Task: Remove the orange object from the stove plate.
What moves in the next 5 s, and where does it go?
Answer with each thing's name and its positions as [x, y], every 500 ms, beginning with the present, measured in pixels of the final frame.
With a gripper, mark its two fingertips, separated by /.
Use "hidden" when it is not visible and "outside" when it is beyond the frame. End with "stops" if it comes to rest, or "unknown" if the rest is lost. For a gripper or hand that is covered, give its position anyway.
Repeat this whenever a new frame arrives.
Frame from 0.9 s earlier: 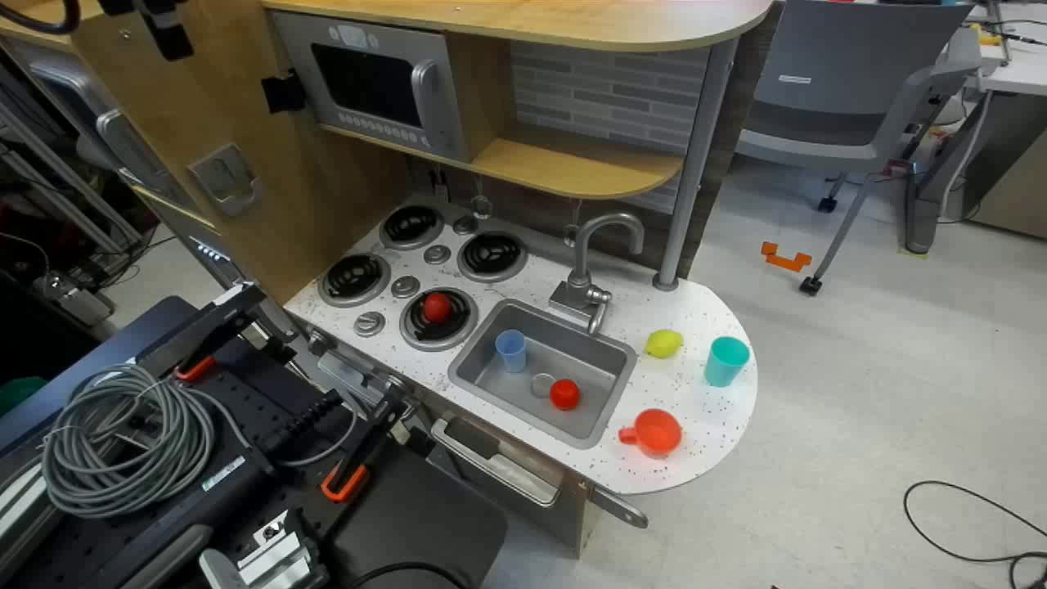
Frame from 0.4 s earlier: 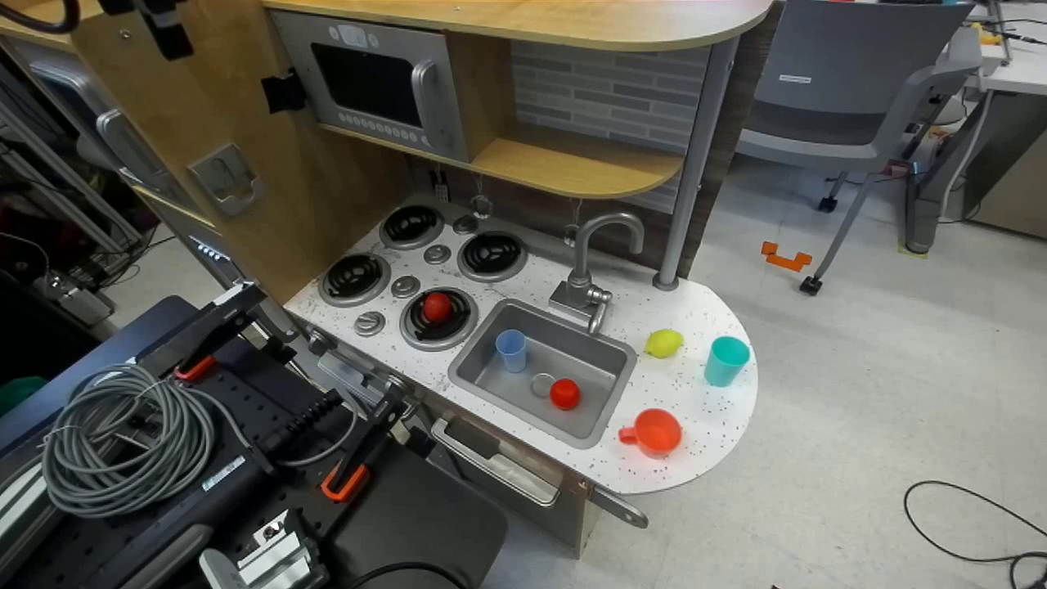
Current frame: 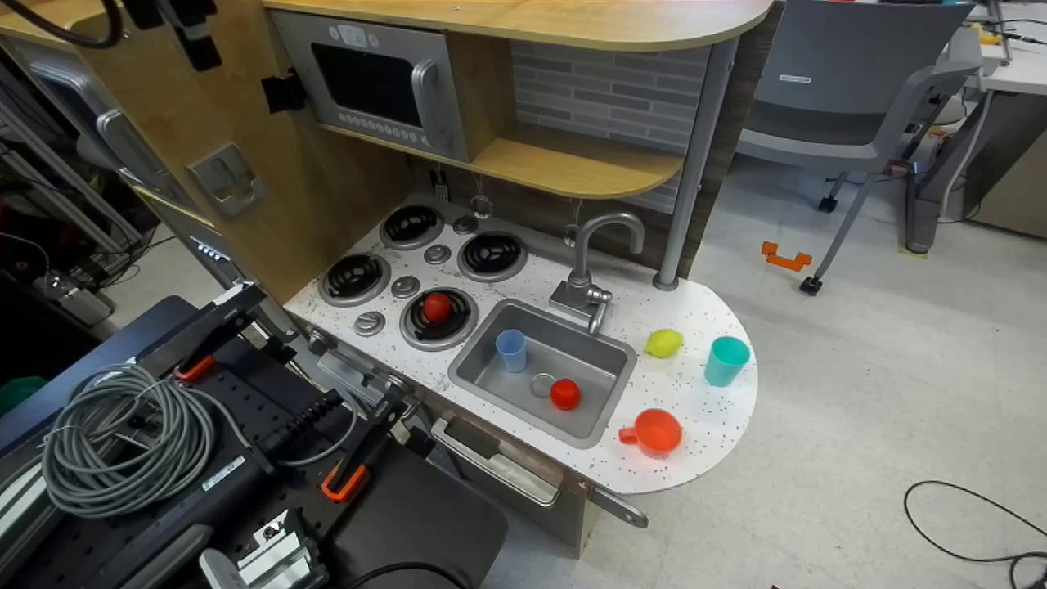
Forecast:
red-orange toy fruit: [437, 308] [437, 308] [437, 308] [437, 308] [437, 308] [437, 308] [437, 308] [437, 308] [438, 308] [423, 308] [403, 300]
gripper: [212, 65]/[159, 29] [323, 116]/[273, 93] [384, 192]/[335, 168] [447, 257]/[394, 241] [468, 285]/[416, 279] [455, 276]/[411, 268] [464, 293]/[422, 285] [458, 311]/[417, 305] [455, 308]/[429, 306] [445, 311]/[425, 310] [414, 291]/[390, 294]

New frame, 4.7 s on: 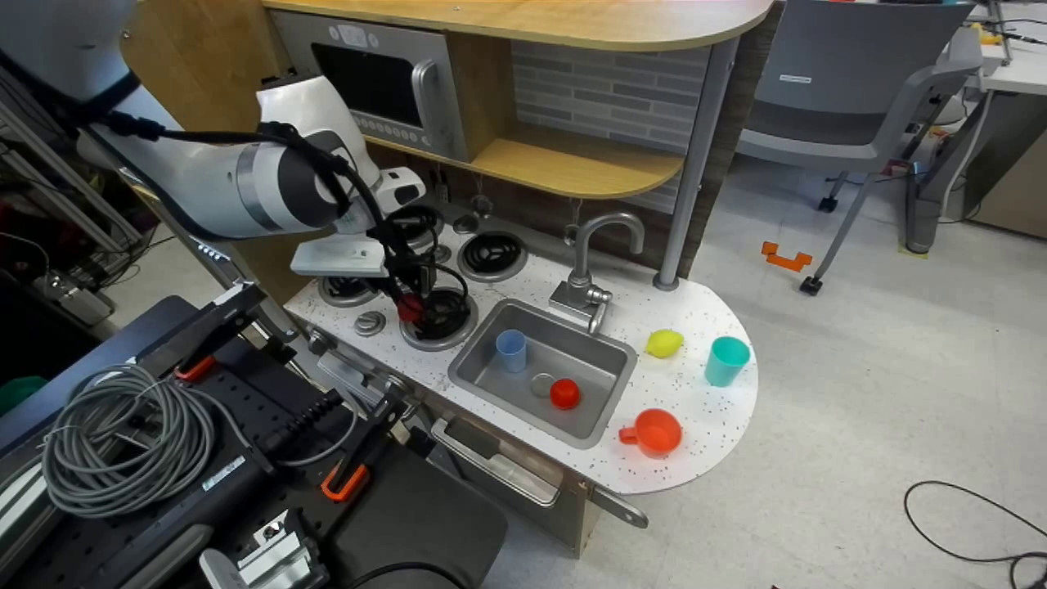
red-orange toy fruit: [411, 308] [397, 294] [378, 264] [365, 258] [358, 274] [370, 288] [379, 296] [382, 299] stops
gripper: [427, 304]/[405, 304] [409, 289]/[384, 296] [396, 253]/[372, 263] [369, 261]/[345, 272] [367, 273]/[345, 285] [378, 285]/[360, 298] [392, 292]/[376, 306] [396, 293]/[366, 317] [407, 276]/[370, 307] [406, 291]/[353, 317] [407, 266]/[339, 272]

